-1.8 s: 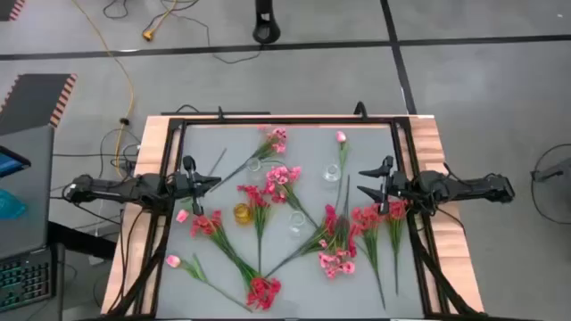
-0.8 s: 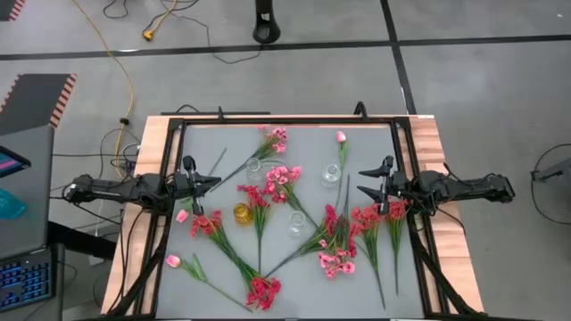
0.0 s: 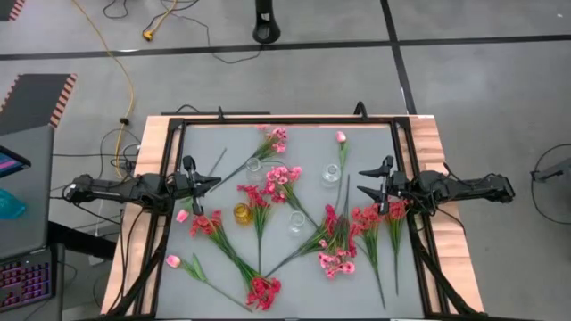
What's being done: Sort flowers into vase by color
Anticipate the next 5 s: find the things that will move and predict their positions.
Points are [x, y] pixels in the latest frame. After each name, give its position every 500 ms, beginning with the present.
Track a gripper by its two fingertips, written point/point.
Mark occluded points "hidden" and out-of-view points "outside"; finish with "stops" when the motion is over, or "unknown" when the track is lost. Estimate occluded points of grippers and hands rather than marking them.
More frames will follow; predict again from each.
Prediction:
coral red flower bunch: [368, 241] [368, 241] [368, 241] [368, 241] [368, 241] [368, 241] [368, 241] [368, 241] [370, 241] [372, 239] [372, 227]
robot's right gripper: [357, 187]/[359, 173] [357, 187]/[359, 173] [357, 186]/[358, 174] [369, 182]/[368, 170] [362, 195]/[362, 183] [369, 232]/[380, 225] [371, 245]/[385, 239] [369, 246]/[382, 240] [370, 246]/[379, 241] [373, 244]/[375, 243] [378, 237]/[380, 236]

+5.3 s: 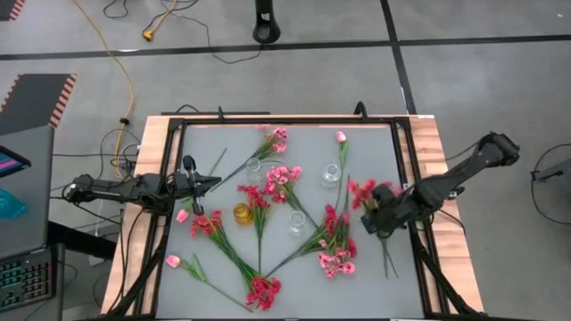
coral red flower bunch: [372, 216] [367, 193] [385, 218] [410, 245] [389, 198] [367, 152] [349, 134] [333, 136] [325, 140] stops
coral red flower bunch: [384, 219] [359, 189] [360, 191] [362, 196] stops
robot's right gripper: [370, 220]/[371, 219] [367, 203]/[369, 202] [386, 229]/[388, 228] [412, 252]/[414, 251] [361, 213]/[361, 212] [346, 153]/[346, 151] [334, 142]/[335, 139] [326, 144]/[327, 142] [321, 149]/[322, 146] [322, 152]/[324, 146] [340, 164]/[343, 152]

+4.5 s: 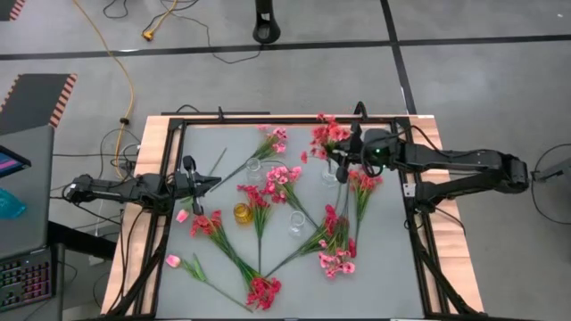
robot's left gripper: [222, 180]/[222, 180] [220, 174]/[220, 175] [207, 150]/[211, 156] [213, 138]/[220, 144] [235, 130]/[241, 135] [255, 131]/[261, 133] [258, 145]/[263, 147] [257, 148]/[262, 152] stops
robot's right gripper: [322, 152]/[324, 146] [340, 164]/[343, 152] [346, 161]/[350, 149] stops

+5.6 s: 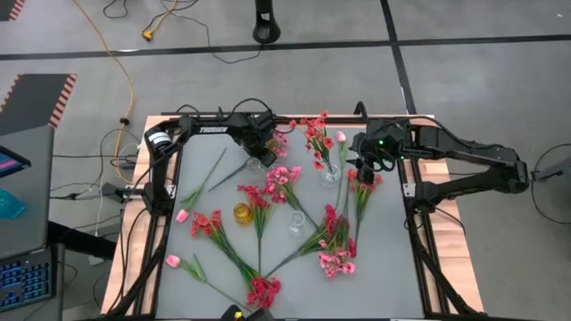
pink flower bunch: [260, 153] [259, 151] [257, 129] [252, 107] [248, 94] [250, 111] [251, 126] [248, 134] [245, 135] [249, 132] [252, 132]
robot's left gripper: [259, 156]/[264, 160] [262, 153]/[262, 153] [260, 132]/[260, 132] [244, 92]/[244, 92] [248, 100]/[248, 100] [250, 118]/[250, 118] [253, 134]/[253, 134] [245, 145]/[248, 154] [226, 145]/[230, 154] [210, 148]/[214, 157] [209, 149]/[213, 157]
robot's right gripper: [347, 162]/[350, 150] [347, 162]/[350, 150] [347, 162]/[350, 150] [347, 162]/[350, 150] [347, 162]/[350, 150] [347, 162]/[350, 150] [347, 162]/[350, 150] [346, 163]/[350, 151] [342, 178]/[346, 166] [331, 198]/[335, 187] [320, 216]/[325, 205]

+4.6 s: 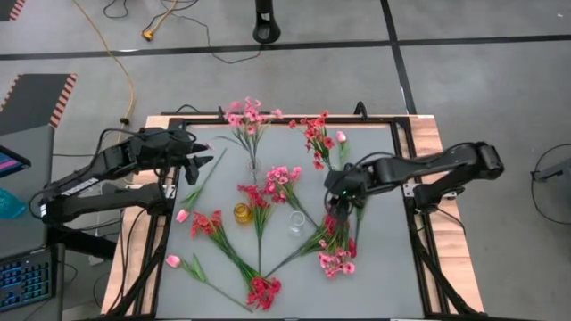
pink flower bunch: [289, 193] [289, 193] [289, 193] [289, 193] [287, 196] [283, 202] [281, 196] [276, 182] [265, 166] [260, 143] [261, 131]
pink flower bunch: [340, 241] [340, 241] [340, 241] [340, 241] [342, 240] [346, 237] [350, 233] [353, 231] stops
crimson flower bunch: [258, 217] [258, 217] [258, 217] [258, 217] [258, 219] [259, 224] stops
robot's left gripper: [209, 149]/[213, 157] [209, 149]/[213, 157] [208, 149]/[213, 158] [208, 150]/[212, 158] [208, 150]/[212, 158] [208, 150]/[212, 158] [208, 150]/[212, 158] [209, 150]/[213, 158] [214, 154]/[217, 163] [230, 152]/[231, 162] [261, 145]/[261, 158]
robot's right gripper: [328, 203]/[333, 191] [318, 218]/[323, 207] [314, 227]/[319, 217] [315, 228]/[319, 219] [317, 227]/[319, 223] [318, 225]/[319, 224] [317, 219]/[317, 218] [317, 200]/[318, 199] [305, 189]/[305, 188] [294, 171]/[294, 169] [293, 161]/[293, 159]

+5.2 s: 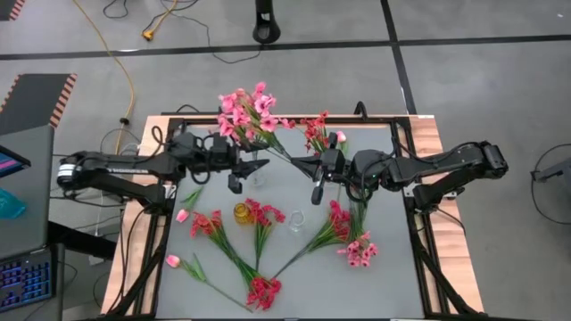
pink flower bunch: [261, 129] [261, 130] [260, 131] [258, 135] [237, 127] [236, 126] [245, 131] [235, 138] [231, 140] [231, 145] [233, 145]
robot's left gripper: [269, 146]/[269, 159] [285, 149]/[285, 162] [291, 149]/[292, 161] [292, 155]/[292, 155] [266, 147]/[266, 147] [252, 144]/[252, 144] [259, 147]/[259, 147] [250, 153]/[250, 153] [248, 152]/[249, 154] [234, 151]/[240, 160] [220, 156]/[224, 165]
robot's right gripper: [292, 160]/[293, 159] [292, 160]/[293, 158] [292, 161]/[293, 159] [292, 162]/[293, 159] [292, 169]/[296, 157] [293, 173]/[297, 160] [293, 173]/[297, 160] [293, 173]/[297, 160] [293, 174]/[297, 161] [305, 169]/[309, 156] [326, 169]/[330, 158]

